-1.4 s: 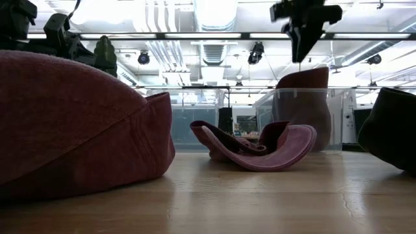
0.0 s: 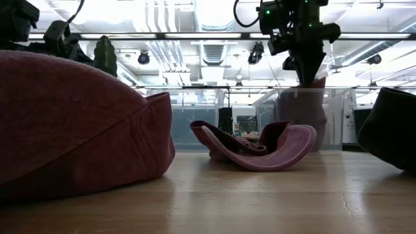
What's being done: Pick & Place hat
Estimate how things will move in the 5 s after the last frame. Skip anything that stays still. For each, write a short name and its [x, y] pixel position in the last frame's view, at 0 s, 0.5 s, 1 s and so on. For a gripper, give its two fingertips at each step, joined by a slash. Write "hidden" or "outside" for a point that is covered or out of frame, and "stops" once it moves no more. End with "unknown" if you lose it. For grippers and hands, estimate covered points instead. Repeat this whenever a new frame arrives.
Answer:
red baseball cap: [254, 146] [254, 146] [254, 146] [254, 146] [254, 146] [254, 146] [254, 146] [252, 146] [247, 146] [250, 135] [228, 81]
robot's right gripper: [306, 89]/[304, 90] [301, 89]/[299, 90] [303, 79]/[299, 83] [304, 18]/[299, 34] [320, 42]/[302, 49] [325, 103]/[298, 103] [315, 122]/[286, 120] [318, 135]/[289, 132] [299, 147]/[272, 139] [269, 134]/[268, 133] [247, 71]/[247, 71]

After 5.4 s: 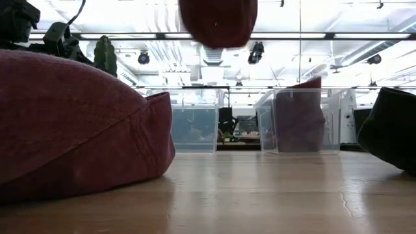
red baseball cap: [218, 11] [255, 1] [272, 31] [282, 53] [288, 71] [293, 89] [294, 103] [293, 106] [293, 106] [297, 112] [297, 112]
robot's right gripper: outside outside [285, 13]/[285, 13] [290, 41]/[289, 41] [313, 61]/[313, 61] [311, 67]/[311, 67] [310, 78]/[310, 78] [310, 80]/[309, 80] [309, 80]/[309, 80] [312, 81]/[307, 78] [318, 74]/[309, 70]

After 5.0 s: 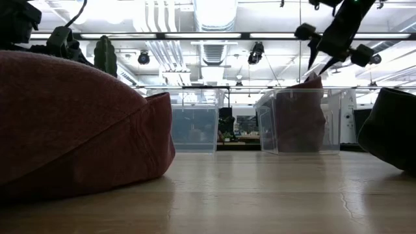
robot's right gripper: [318, 74]/[309, 70] [308, 60]/[302, 54] [288, 39]/[289, 35] [269, 51]/[270, 51] [266, 68]/[267, 68] [281, 76]/[282, 76] [306, 70]/[308, 70] [300, 86]/[302, 86] [298, 97]/[299, 97] [296, 102]/[297, 102] [301, 114]/[302, 114]

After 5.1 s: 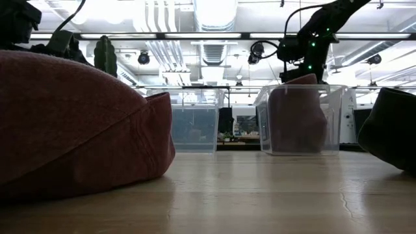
robot's left gripper: [114, 91]/[115, 83] [114, 91]/[116, 84] [114, 91]/[116, 84] [120, 32]/[117, 20] [125, 13]/outside [28, 8]/outside outside outside outside outside outside
robot's right gripper: [302, 115]/[303, 115] [291, 91]/[292, 91] [278, 25]/[278, 26] outside [305, 11]/[305, 13] [318, 11]/[318, 14] [318, 10]/[318, 13] [319, 9]/[319, 12] stops

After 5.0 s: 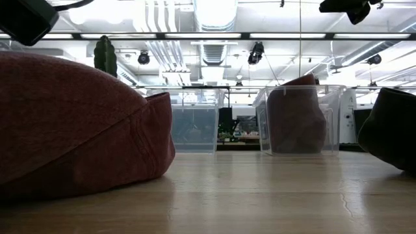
red baseball cap: [72, 127] [72, 127] [72, 127] [76, 127] [89, 135] [148, 56] [212, 0] [234, 1] [237, 1] [241, 2] [241, 2]
robot's left gripper: outside outside outside outside outside [96, 48]/[101, 43] outside outside outside stops
robot's right gripper: [321, 8]/[320, 10] [321, 8]/[320, 10] [321, 8]/[320, 10] [321, 8]/[320, 10] [321, 7]/[320, 10] [324, 16]/[323, 18] outside outside outside outside outside

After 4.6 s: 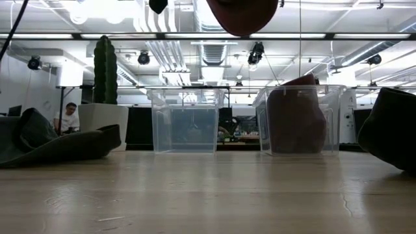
red baseball cap: [242, 3] [241, 2] [241, 1] [243, 0] [251, 0] [261, 1] [276, 8] [285, 29] [280, 44] [277, 37] [277, 27]
robot's right gripper: outside outside outside outside outside outside [277, 9]/[277, 9] [280, 25]/[279, 24] [286, 52]/[285, 52] [275, 27]/[274, 27] [274, 32]/[274, 33]

